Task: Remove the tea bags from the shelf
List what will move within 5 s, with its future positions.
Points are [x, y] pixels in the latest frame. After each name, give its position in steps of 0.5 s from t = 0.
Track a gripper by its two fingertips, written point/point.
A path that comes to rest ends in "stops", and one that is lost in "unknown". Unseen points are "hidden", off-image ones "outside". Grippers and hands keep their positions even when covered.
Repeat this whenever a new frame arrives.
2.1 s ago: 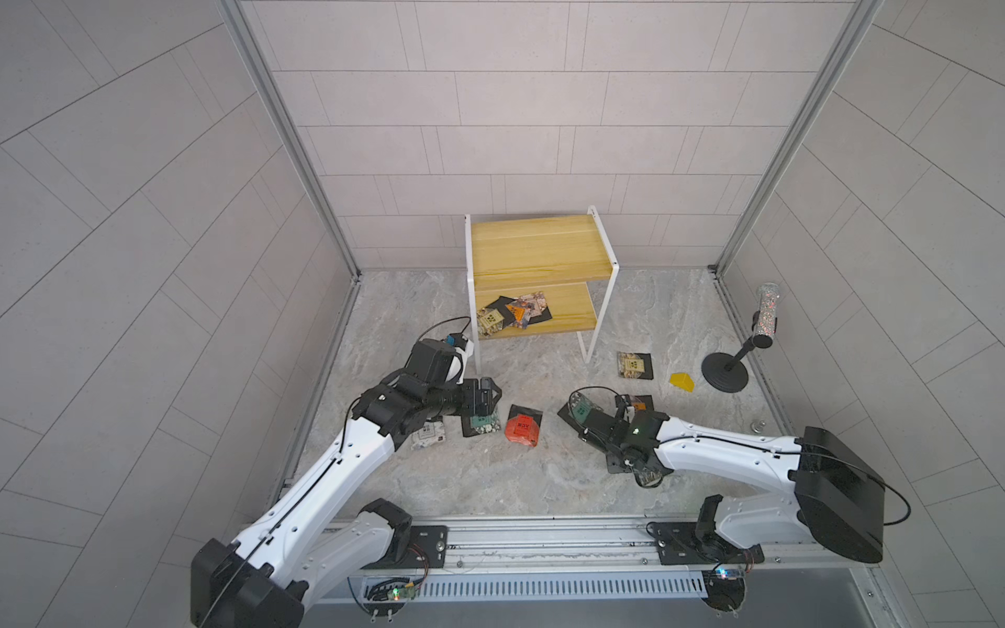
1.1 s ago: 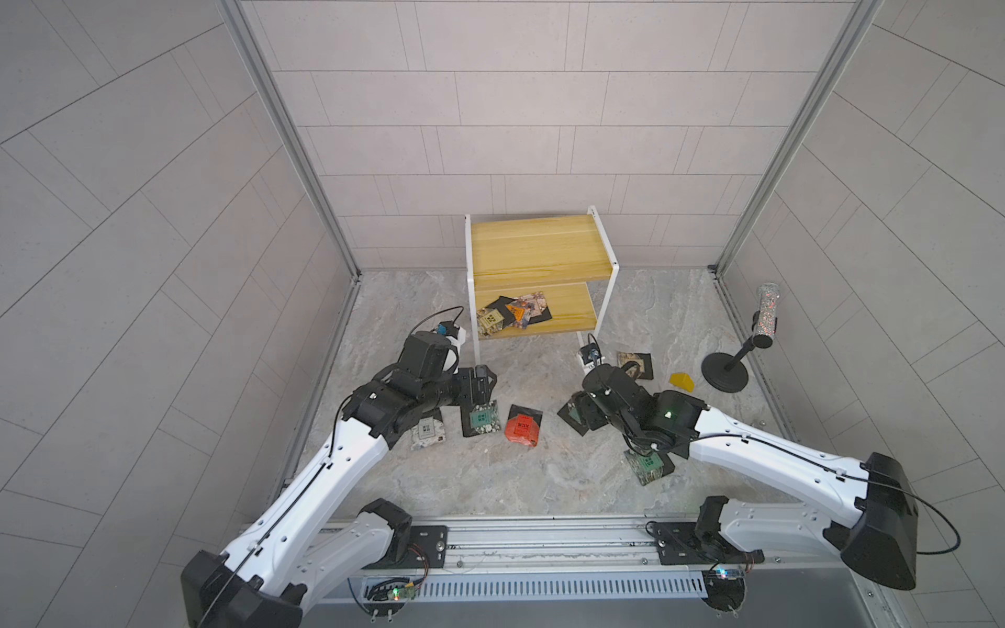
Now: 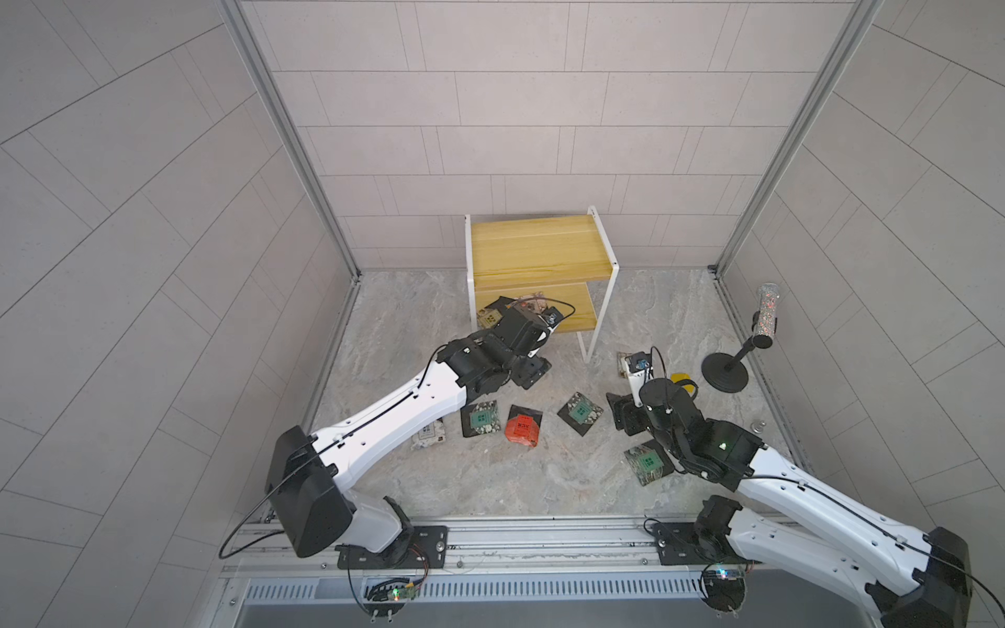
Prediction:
left gripper: [518, 331]/[551, 364] [501, 333]/[532, 369] [492, 323]/[523, 358] [495, 319]/[525, 355] [495, 317]/[522, 347] [499, 320]/[516, 339] [501, 324]/[511, 335] [501, 324]/[509, 333] [500, 322]/[508, 331] [482, 331]/[489, 338] [452, 348]/[460, 353]

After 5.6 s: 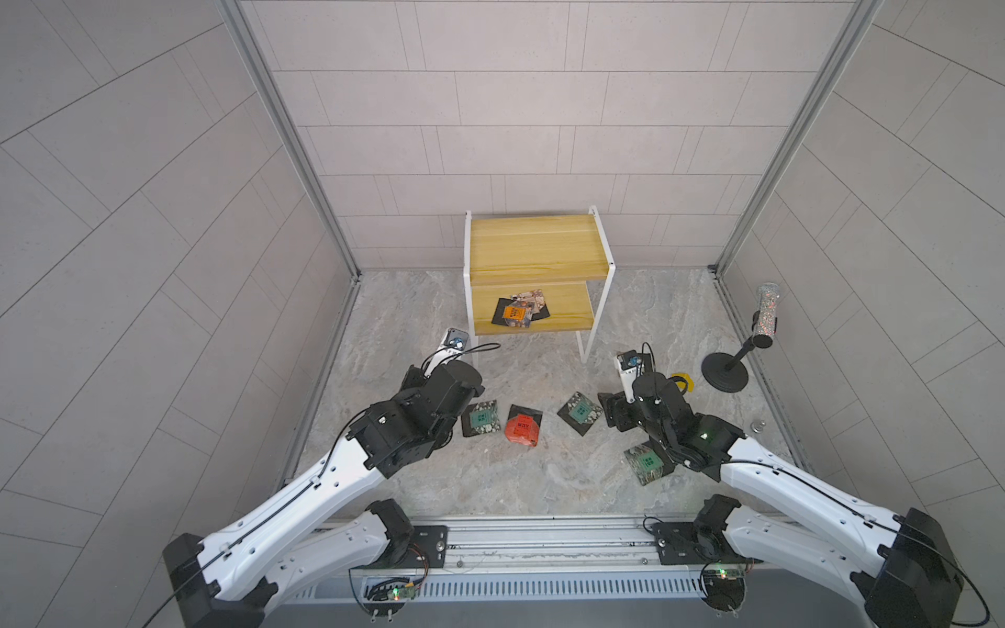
left gripper: [416, 369]/[424, 371] [380, 375]/[388, 375] [375, 395]/[383, 396] [372, 403]/[385, 404] [365, 397]/[395, 400] [362, 382]/[402, 387] [377, 365]/[426, 372] [424, 358]/[462, 361] [463, 342]/[517, 372] [496, 333]/[532, 371] [509, 322]/[541, 362]

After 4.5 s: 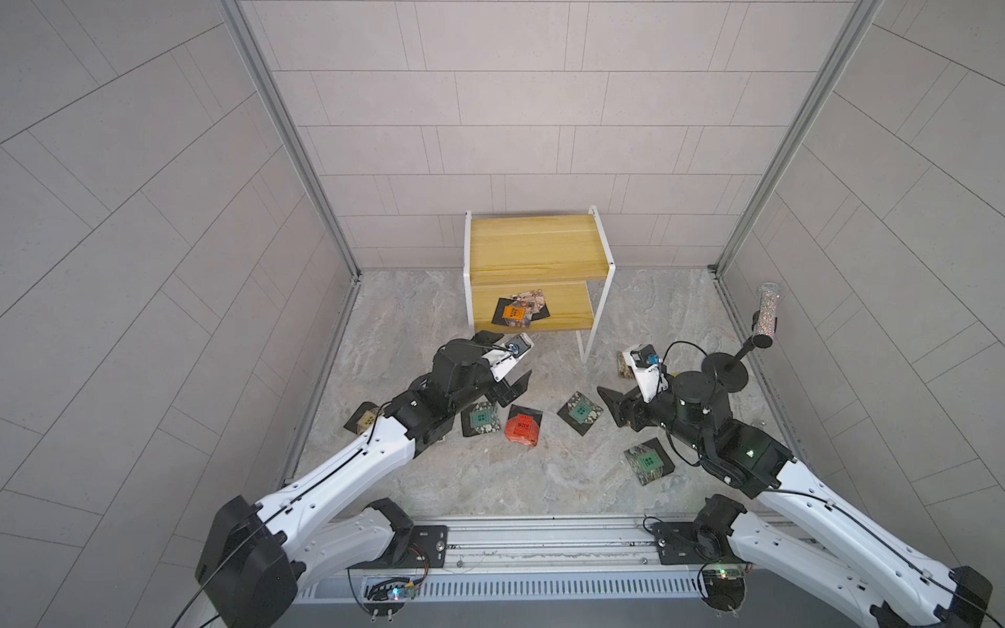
left gripper: [496, 333]/[532, 371] [509, 322]/[541, 362] [512, 317]/[543, 351] [514, 314]/[541, 345] [516, 314]/[536, 338] [519, 318]/[530, 330] [518, 320]/[526, 329] [517, 317]/[525, 326] [518, 316]/[525, 325] [515, 318]/[523, 326] [492, 332]/[500, 339]

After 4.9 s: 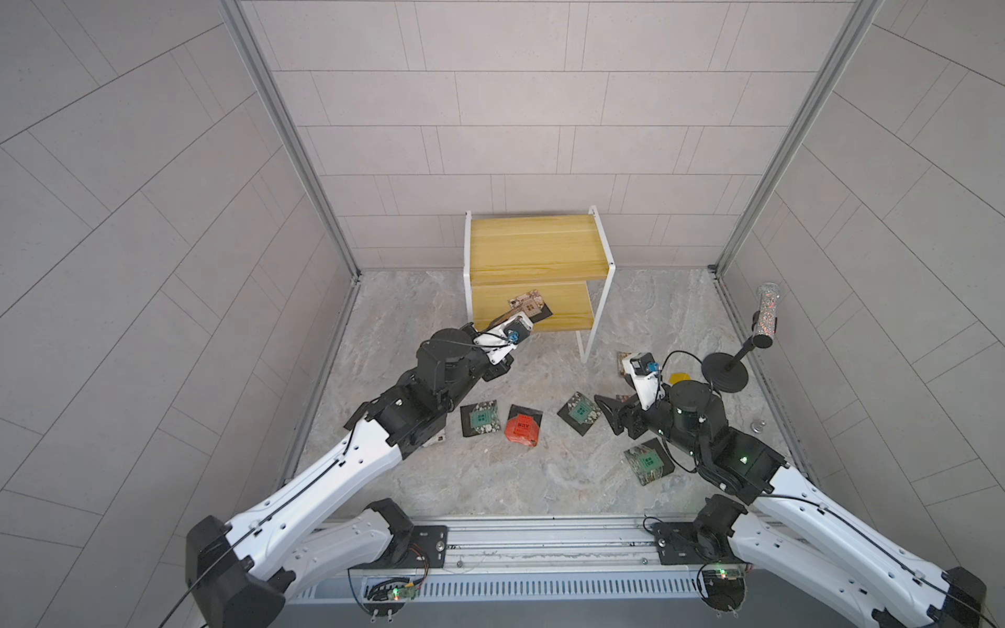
orange-label tea bag: [502, 322] hidden hidden hidden hidden hidden hidden [382, 366] hidden [382, 366] [382, 366]
left gripper: [501, 330]/[509, 338] [455, 342]/[463, 347] [399, 333]/[408, 334] [385, 341]/[394, 342] [385, 350]/[394, 352] [382, 350]/[399, 353] [378, 344]/[406, 349] [380, 327]/[423, 334] [415, 321]/[453, 326] [449, 332]/[485, 345] [480, 337]/[512, 363]

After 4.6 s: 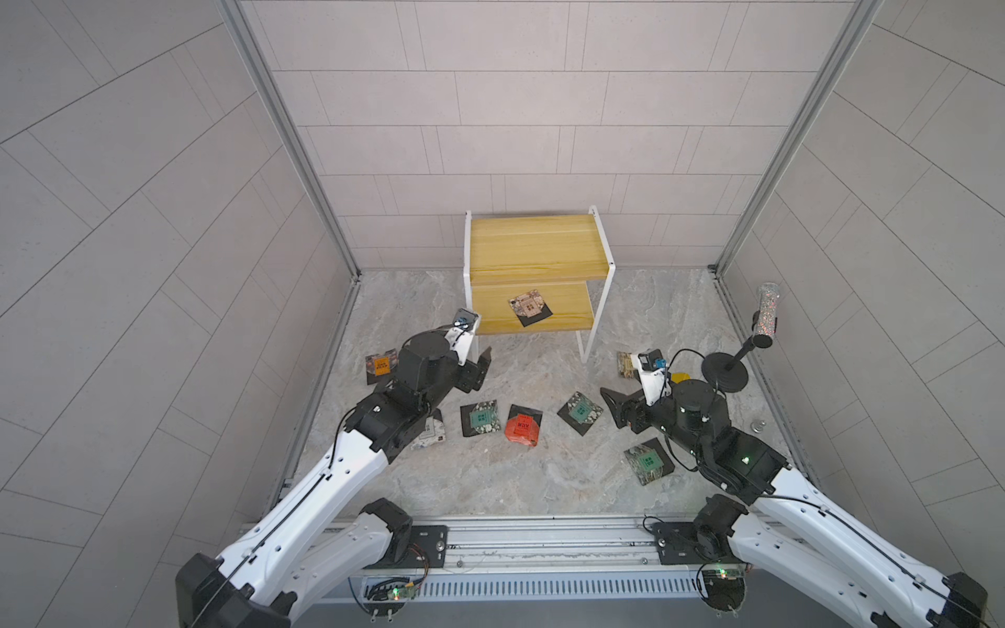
left gripper: [455, 334]/[492, 350] [487, 338]/[517, 367] [518, 341]/[543, 383] [522, 323]/[550, 363] [529, 319]/[554, 352] [531, 316]/[551, 341] [532, 317]/[546, 336] [532, 323]/[540, 332] [528, 330]/[536, 340] [526, 345]/[534, 356] [499, 372]/[507, 382]

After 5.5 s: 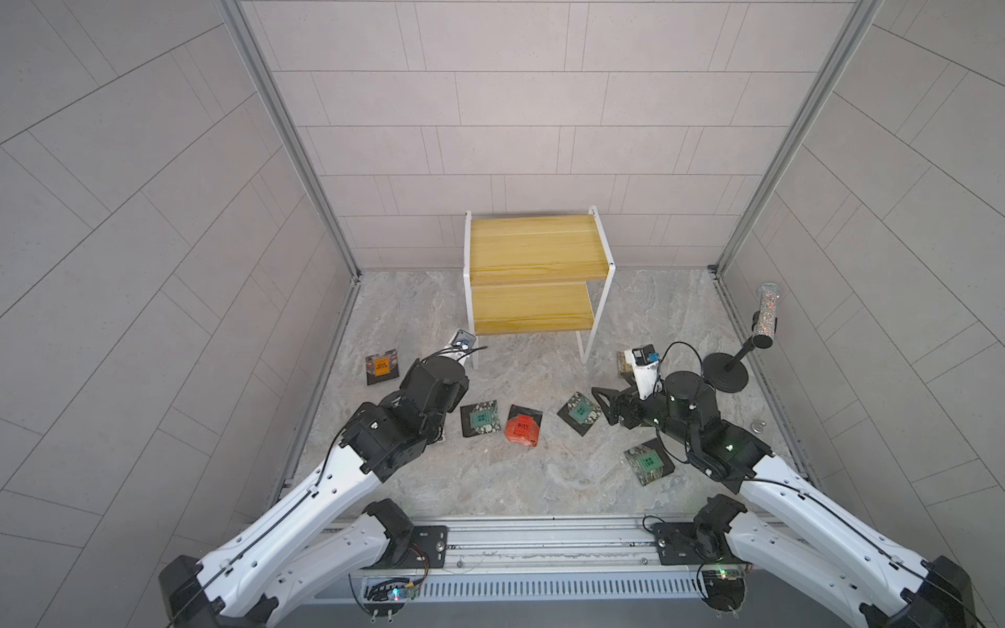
left gripper: [446, 369]/[454, 374] [415, 349]/[424, 350] [413, 349]/[423, 350] [415, 352]/[429, 355] [413, 353]/[438, 358] [412, 352]/[449, 359] [409, 346]/[447, 356] [406, 343]/[442, 352] [399, 334]/[437, 343] [381, 324]/[422, 332] [374, 355]/[415, 360]
right gripper: [609, 422]/[590, 388] [611, 421]/[594, 386] [612, 421]/[594, 386] [615, 421]/[597, 385] [617, 422]/[600, 386] [617, 422]/[600, 386] [616, 418]/[599, 382] [608, 397]/[592, 362] [613, 365]/[603, 333] [649, 332]/[654, 305] [659, 366]/[666, 344]

